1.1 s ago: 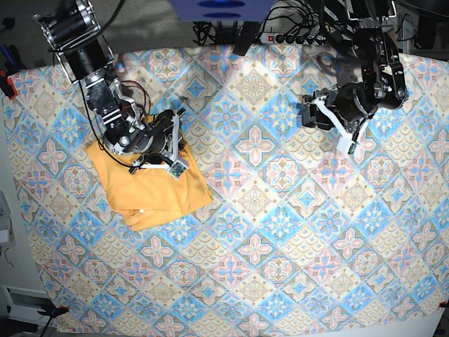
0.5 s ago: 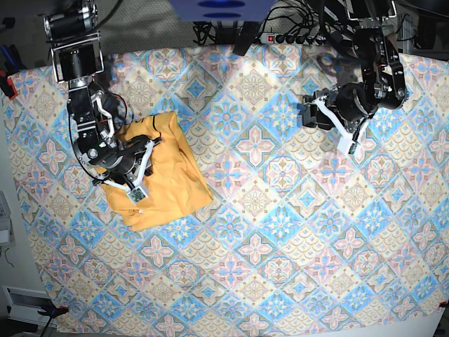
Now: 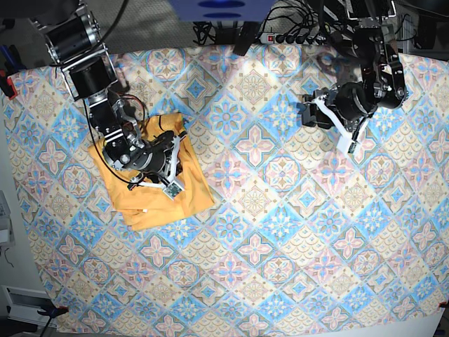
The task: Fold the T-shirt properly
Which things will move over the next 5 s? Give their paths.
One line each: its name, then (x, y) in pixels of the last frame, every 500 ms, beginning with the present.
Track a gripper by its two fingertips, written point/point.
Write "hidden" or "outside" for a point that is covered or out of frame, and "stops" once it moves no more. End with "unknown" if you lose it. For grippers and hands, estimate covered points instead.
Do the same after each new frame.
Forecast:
robot's left gripper: (316, 116)/(303, 113) (316, 117)/(302, 113) (316, 117)/(302, 114) (316, 117)/(302, 113) (316, 117)/(302, 114) (316, 116)/(302, 112) (315, 113)/(302, 109) (315, 113)/(302, 109) (332, 104)/(321, 101) (339, 74)/(331, 72) (341, 36)/(333, 36)
robot's right gripper: (173, 165)/(171, 166) (137, 153)/(135, 154) (156, 116)/(155, 118) (172, 129)/(171, 131) (190, 155)/(188, 157) (184, 169)/(183, 171) (182, 178)/(180, 180) (167, 188)/(166, 190) (103, 136)/(101, 137) (84, 88)/(82, 89) (76, 42)/(74, 43)

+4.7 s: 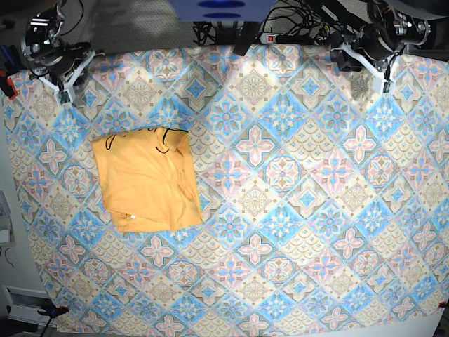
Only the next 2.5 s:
robot's left gripper: (346, 58)/(337, 57) (341, 26)/(333, 26) outside outside (301, 1)/outside (297, 8)/(290, 5)
robot's right gripper: (79, 72)/(78, 72) (80, 28)/(78, 29) outside outside (155, 0)/(153, 0) (170, 13)/(168, 13)

